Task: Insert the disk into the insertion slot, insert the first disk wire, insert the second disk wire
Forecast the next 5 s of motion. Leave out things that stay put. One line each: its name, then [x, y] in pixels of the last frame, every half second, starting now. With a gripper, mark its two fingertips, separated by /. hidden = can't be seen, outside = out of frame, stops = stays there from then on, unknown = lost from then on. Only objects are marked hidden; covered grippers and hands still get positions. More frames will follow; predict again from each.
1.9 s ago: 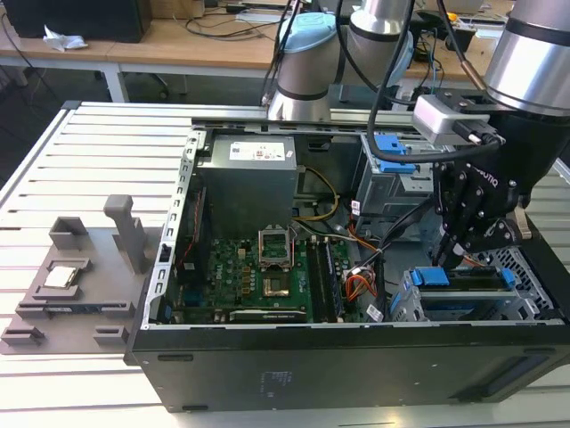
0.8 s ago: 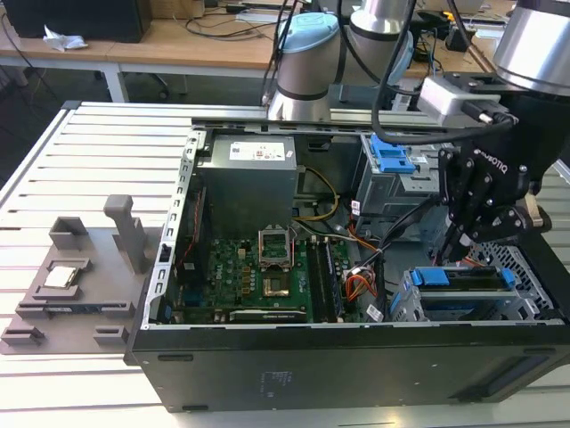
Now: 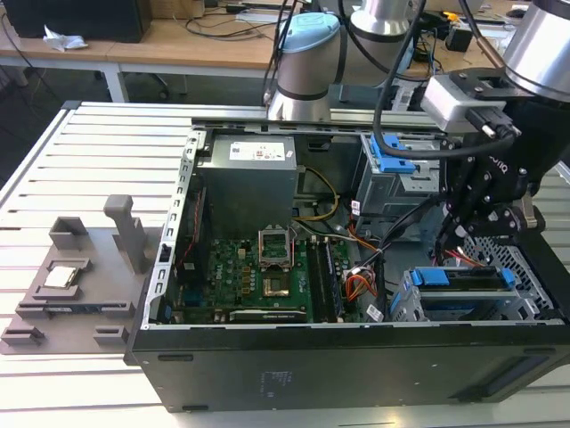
blue SATA data cable: [436, 259] [438, 260] [441, 261] [444, 261] [447, 260] [451, 259] stops
gripper: [449, 237]/[452, 241] [450, 240]/[453, 243] [458, 248]/[460, 252] [465, 254]/[467, 258] [470, 261]/[473, 265] [473, 265]/[475, 269] [475, 268]/[477, 272] [480, 262]/[482, 266] [476, 256]/[485, 271] [467, 246]/[476, 260] [461, 251]/[470, 265]

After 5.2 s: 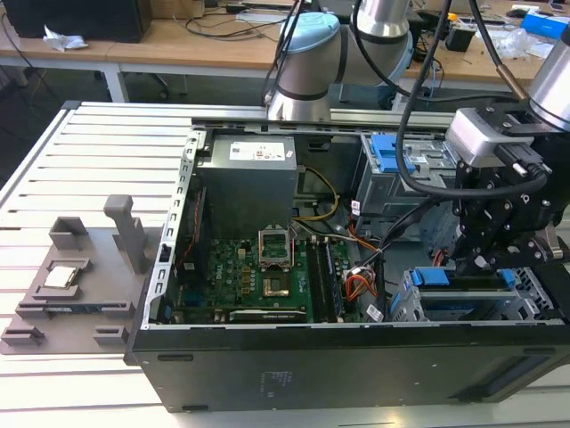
gripper: [461, 254]/[470, 267] [463, 262]/[473, 275] [462, 265]/[472, 278] [464, 268]/[470, 276] [465, 267]/[471, 275] [467, 264]/[473, 272] [467, 264]/[473, 272] [467, 264]/[473, 272] [465, 262]/[475, 274] [470, 267]/[470, 268] [470, 261]/[471, 261]

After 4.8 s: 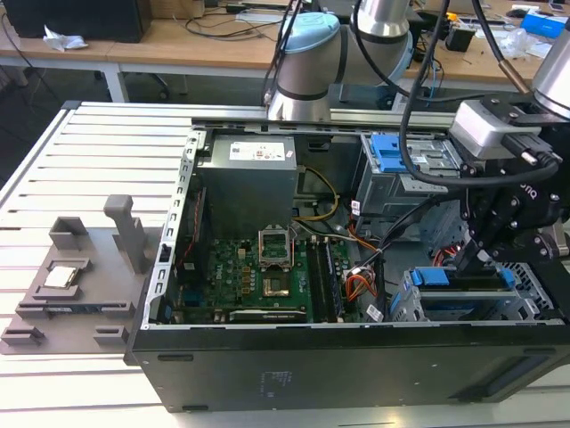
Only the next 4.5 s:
gripper: [472, 264]/[472, 265] [470, 260]/[470, 261] [475, 260]/[475, 261] [473, 262]/[473, 262] [474, 267]/[475, 267] [472, 270]/[472, 270] [471, 268]/[473, 272] [479, 254]/[483, 260] [487, 240]/[487, 240] [489, 237]/[489, 237]

